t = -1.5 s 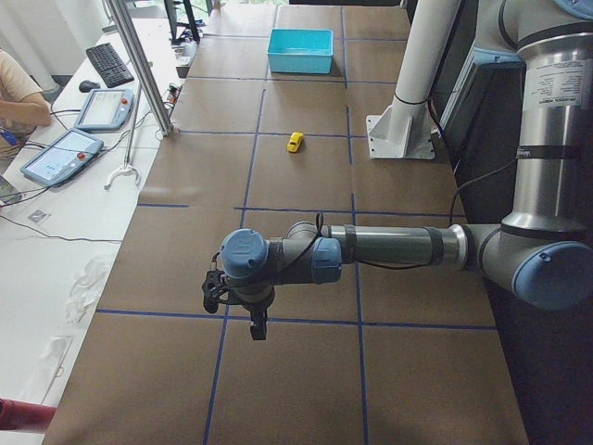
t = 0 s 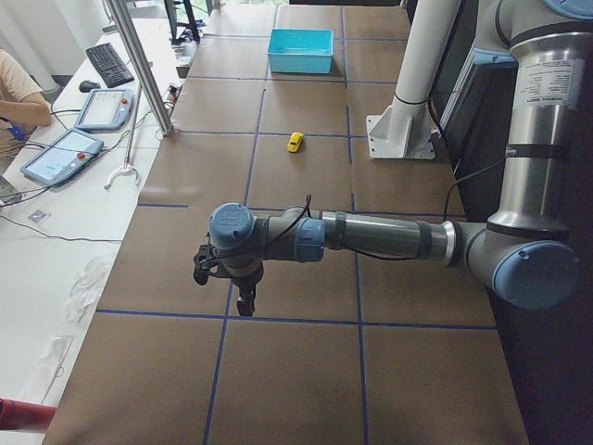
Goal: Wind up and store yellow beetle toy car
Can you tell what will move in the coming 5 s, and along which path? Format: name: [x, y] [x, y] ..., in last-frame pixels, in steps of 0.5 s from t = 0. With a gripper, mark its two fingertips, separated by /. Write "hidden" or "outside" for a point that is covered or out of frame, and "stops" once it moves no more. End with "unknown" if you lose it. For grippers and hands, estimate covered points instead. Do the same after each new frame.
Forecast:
robot's left gripper: [252, 311]/[256, 277] [246, 261]/[257, 233] [240, 206]/[257, 184] [250, 163]/[269, 146] [270, 123]/[291, 111] [283, 104]/[304, 93] [280, 103]/[303, 102] [281, 113]/[303, 115] [279, 125]/[300, 127] [283, 134]/[303, 136] [283, 137]/[303, 140]

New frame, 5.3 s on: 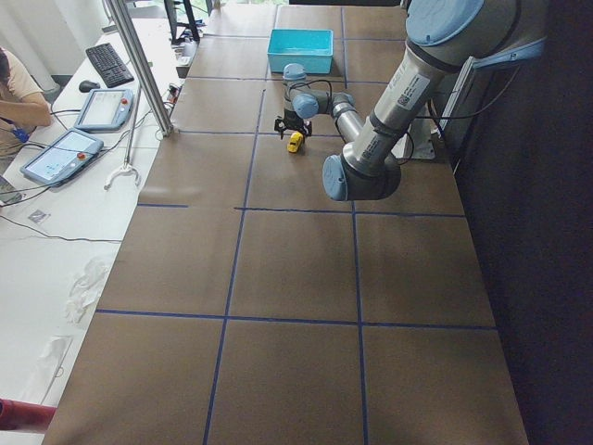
yellow beetle toy car: [295, 142] [294, 142] [291, 142] [288, 142] [287, 141] [287, 141] [287, 140] [287, 138] stops
robot's left gripper: [283, 139]/[302, 142] [286, 141]/[301, 143] [288, 141]/[299, 142] [283, 140]/[294, 141] [279, 135]/[291, 136] [277, 135]/[294, 136] [279, 141]/[296, 142] [282, 141]/[292, 142] stops

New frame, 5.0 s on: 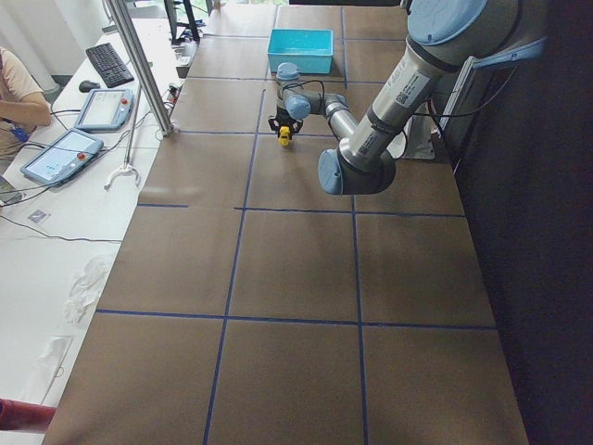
yellow beetle toy car: [284, 135] [284, 138] [285, 139] [286, 139] [286, 138] [288, 140] [289, 141] [288, 142] [288, 144] stops
robot's left gripper: [279, 137]/[290, 138] [279, 140]/[289, 141] [279, 140]/[289, 141] [279, 138]/[290, 140] [281, 140]/[292, 141] [283, 142]/[294, 143] [283, 143]/[294, 144] [283, 144]/[294, 145] [283, 146]/[294, 147] stops

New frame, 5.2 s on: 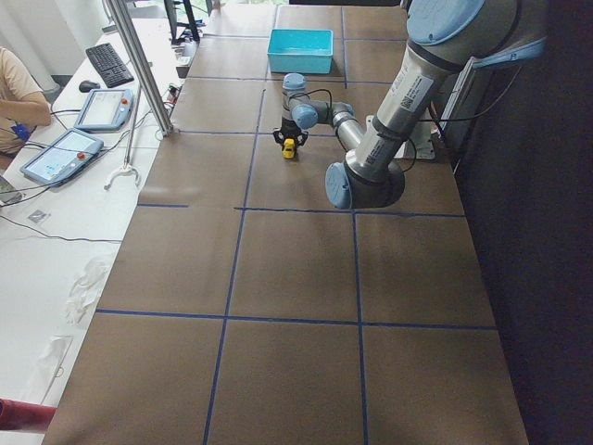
yellow beetle toy car: [289, 148] [289, 150] [289, 151] [289, 153] [289, 154] [289, 155] [290, 156] [290, 158] [290, 160] stops
robot's left gripper: [284, 150]/[294, 152] [284, 152]/[295, 154] [284, 154]/[295, 155] [284, 154]/[295, 156] [284, 156]/[295, 157] [284, 157]/[295, 158] [284, 158]/[295, 159] [285, 159]/[296, 160] [285, 162]/[296, 163] stops

